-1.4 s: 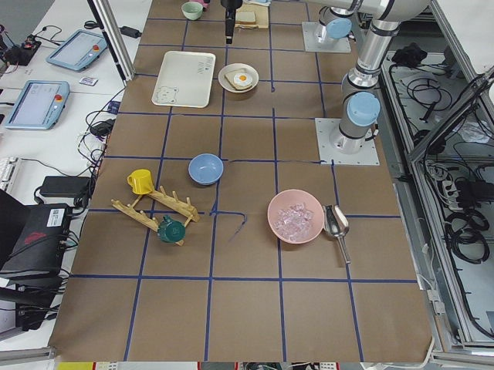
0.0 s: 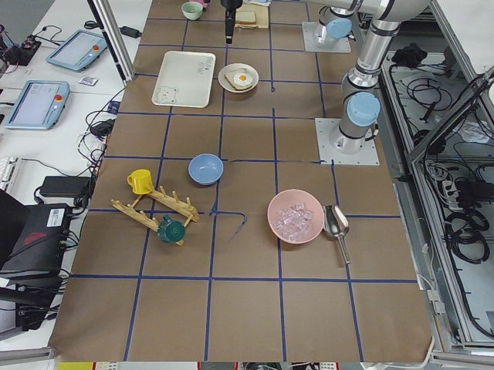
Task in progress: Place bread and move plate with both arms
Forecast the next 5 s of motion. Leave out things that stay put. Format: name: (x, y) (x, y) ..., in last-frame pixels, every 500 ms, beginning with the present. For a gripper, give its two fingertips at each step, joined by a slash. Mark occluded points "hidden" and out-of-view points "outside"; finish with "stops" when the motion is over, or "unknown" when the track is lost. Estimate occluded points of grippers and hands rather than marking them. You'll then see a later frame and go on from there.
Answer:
robot's right gripper: outside outside outside outside outside outside outside (233, 3)/outside (233, 11)/(235, 1) (234, 14)/(236, 8) (235, 17)/(236, 11)

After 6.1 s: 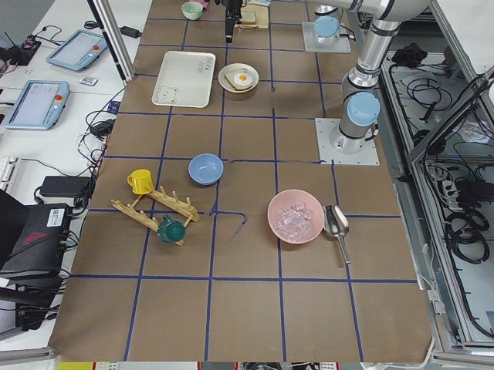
plain bread slice: (245, 17) (245, 16) (245, 16) (245, 14) (245, 11) (244, 19) (241, 39) (241, 55) (242, 64) (241, 71) (236, 75)
robot's right gripper: (236, 19)/(238, 13) (237, 17)/(237, 16) (236, 15)/(236, 14) (236, 10)/(236, 10) (236, 6)/(236, 6) (232, 2)/(232, 2) (232, 28)/(232, 27) (231, 48)/(231, 48) (232, 58)/(233, 57) (231, 61)/(231, 61) (223, 63)/(230, 57)

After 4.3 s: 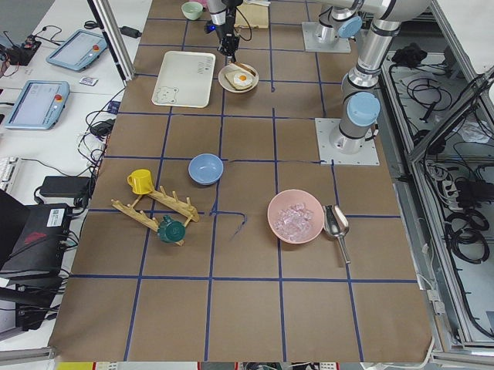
plain bread slice: (243, 69) (238, 73) (235, 76) (235, 76) (235, 76) (235, 76) (235, 76) (235, 76) (235, 76) (235, 76) (230, 74)
robot's left gripper: (229, 43)/(230, 27) (229, 43)/(230, 27) (229, 43)/(231, 28) (231, 45)/(232, 30) (233, 57)/(234, 42) (236, 87)/(237, 72) (237, 96)/(237, 80) (236, 101)/(236, 87) (236, 102)/(236, 91) (237, 96)/(237, 95) (234, 91)/(234, 90)
robot's right gripper: (233, 60)/(233, 60) (227, 63)/(230, 61) (218, 54)/(225, 47) (224, 21)/(228, 11) outside outside outside outside outside stops

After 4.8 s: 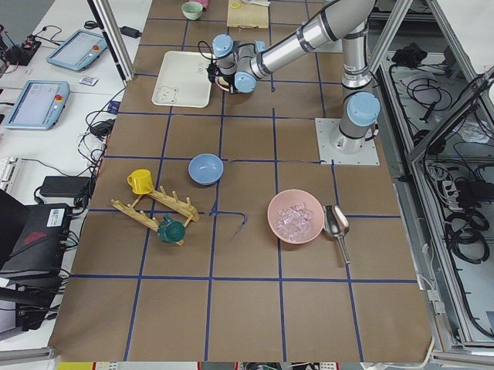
plain bread slice: (235, 76) (220, 72) (206, 69) (186, 73) stops
round cream plate: (236, 78) (222, 74) (208, 70) (189, 75) stops
robot's left gripper: (235, 93)/(235, 92) (228, 86)/(228, 85) (204, 79)/(204, 79) (189, 84)/(189, 83) (190, 89)/(190, 89) (191, 90)/(189, 82) (201, 73)/(198, 55) (222, 48)/(219, 28) (243, 45)/(241, 27) (242, 53)/(241, 38) (233, 55)/(234, 40)

